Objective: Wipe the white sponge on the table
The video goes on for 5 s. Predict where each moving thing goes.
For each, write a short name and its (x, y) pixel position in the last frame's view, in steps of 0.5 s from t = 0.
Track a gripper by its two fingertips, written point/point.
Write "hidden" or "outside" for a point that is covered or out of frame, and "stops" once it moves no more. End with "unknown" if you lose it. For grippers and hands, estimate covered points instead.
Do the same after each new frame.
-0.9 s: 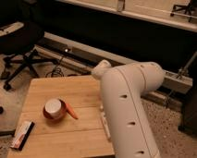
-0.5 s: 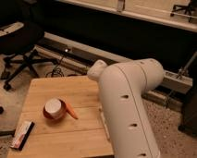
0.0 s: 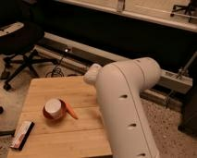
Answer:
robot's right gripper: (107, 95)/(108, 99) (104, 96)/(105, 101) (99, 96)/(101, 101) (95, 93)/(97, 97) (91, 90)/(94, 94) (89, 88)/(91, 92) (87, 86)/(89, 90) (88, 84)/(90, 88) (93, 82)/(95, 86) (99, 84)/(101, 87) (104, 87)/(105, 91)

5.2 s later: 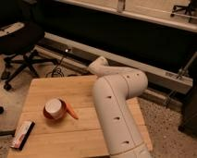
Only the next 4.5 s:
white sponge: hidden hidden hidden hidden hidden (102, 98) (93, 97) (85, 95) (79, 93) (79, 91)
robot's right gripper: (107, 87)/(108, 91) (114, 88)/(115, 92) (119, 89)/(120, 93) (118, 93)/(119, 97) (112, 98)/(113, 102) (102, 99)/(103, 103) (92, 98)/(94, 102) (84, 96)/(86, 100) (78, 94)/(79, 98) (77, 89)/(78, 93)

